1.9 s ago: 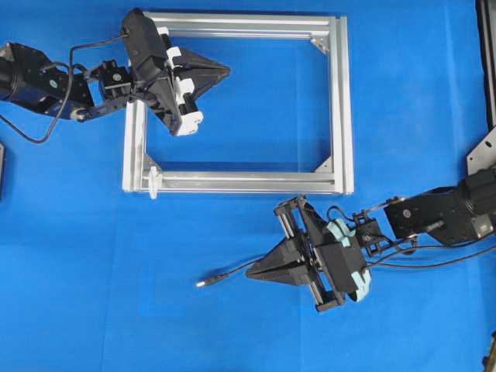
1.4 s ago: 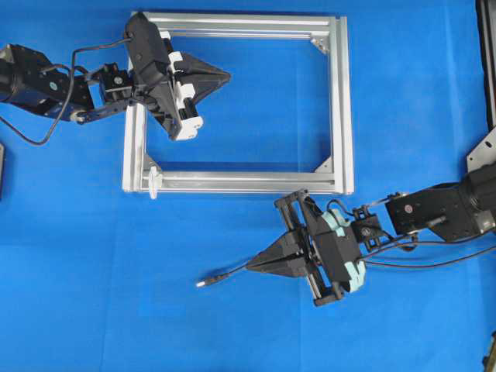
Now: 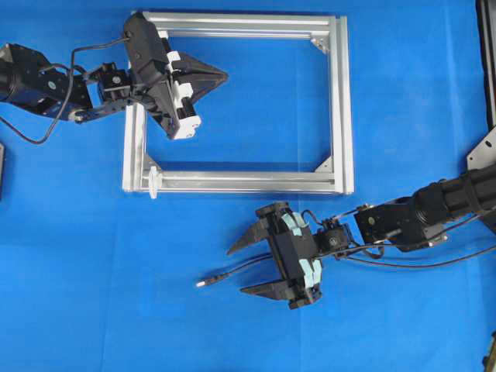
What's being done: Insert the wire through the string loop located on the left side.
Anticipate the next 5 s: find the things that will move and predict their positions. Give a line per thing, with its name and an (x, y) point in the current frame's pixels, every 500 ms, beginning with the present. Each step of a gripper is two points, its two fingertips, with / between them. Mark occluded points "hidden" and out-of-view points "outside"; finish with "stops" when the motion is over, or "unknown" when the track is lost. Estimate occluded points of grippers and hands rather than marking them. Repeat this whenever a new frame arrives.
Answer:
black wire with USB plug: (347, 259) (346, 259) (346, 259) (345, 259) (345, 259) (345, 259) (345, 231) (346, 209) (338, 207) (330, 210) (329, 210)
robot's right gripper: (241, 296)/(230, 257) (235, 274)/(234, 272) (234, 273)/(233, 272) (237, 270)/(237, 269) (238, 270)/(237, 269) (237, 270)/(237, 269) (233, 231)/(232, 230) (234, 174)/(234, 173) (220, 173)/(220, 172) (198, 180)/(198, 179) (198, 180)/(198, 179)

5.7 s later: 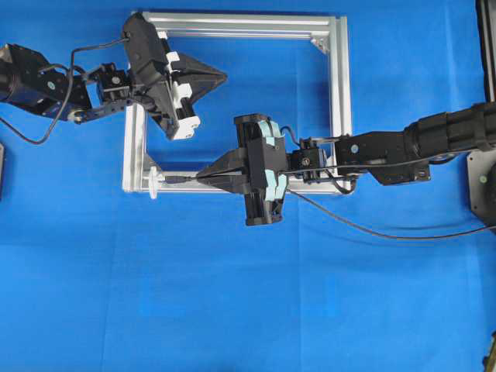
black wire with USB plug: (328, 212) (327, 212) (323, 212) (311, 215) stops
robot's left gripper: (222, 78)/(223, 81) (222, 78)/(223, 81) (222, 77)/(224, 80) (223, 78)/(224, 81) (223, 78)/(224, 81) (176, 66)/(178, 69) (127, 80)/(128, 83) (123, 99)/(124, 102) (126, 171)/(126, 175) (129, 174)/(129, 178) (130, 154)/(125, 206)
robot's right gripper: (199, 180)/(199, 178) (199, 180)/(199, 179) (192, 182)/(192, 181) (162, 182)/(162, 181) (157, 182)/(157, 180) stops

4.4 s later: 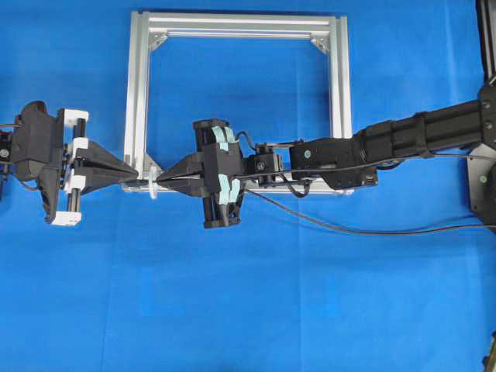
black wire with USB plug: (307, 216) (307, 216) (307, 216) (307, 216) (307, 216) (307, 216) (307, 216) (307, 216) (307, 216) (305, 218) (292, 223)
robot's left gripper: (129, 174)/(129, 178) (130, 153)/(125, 205) (128, 157)/(123, 207) (126, 158)/(121, 208) (126, 158)/(121, 208) (126, 158)/(121, 208) (126, 158)/(122, 207) (125, 178)/(124, 186) (125, 177)/(125, 185) (125, 177)/(124, 184) (117, 176)/(117, 184)
robot's right gripper: (157, 183)/(157, 182) (158, 183)/(157, 182) (157, 183)/(157, 182) (157, 183)/(157, 182) (157, 181)/(157, 180) (157, 181)/(157, 180) (157, 181)/(157, 180) (157, 182)/(157, 181) (157, 181)/(157, 180) (158, 202)/(158, 158) (159, 206)/(159, 153)

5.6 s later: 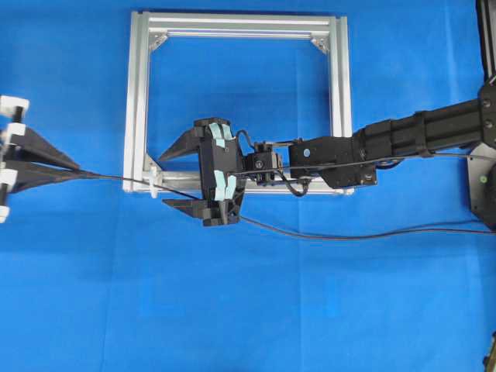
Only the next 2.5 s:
black wire with USB plug: (277, 229) (259, 222) (253, 217) (257, 216) (261, 214) (263, 214)
robot's left gripper: (71, 167)/(69, 176) (27, 140)/(26, 150) (13, 136)/(11, 146) (12, 135)/(11, 145) (15, 111)/(7, 169) (15, 111)/(7, 169)
robot's right gripper: (159, 206)/(159, 154) (159, 206)/(159, 154) (159, 206)/(159, 154) (159, 207)/(159, 154) (159, 207)/(159, 154) (150, 198)/(151, 142)

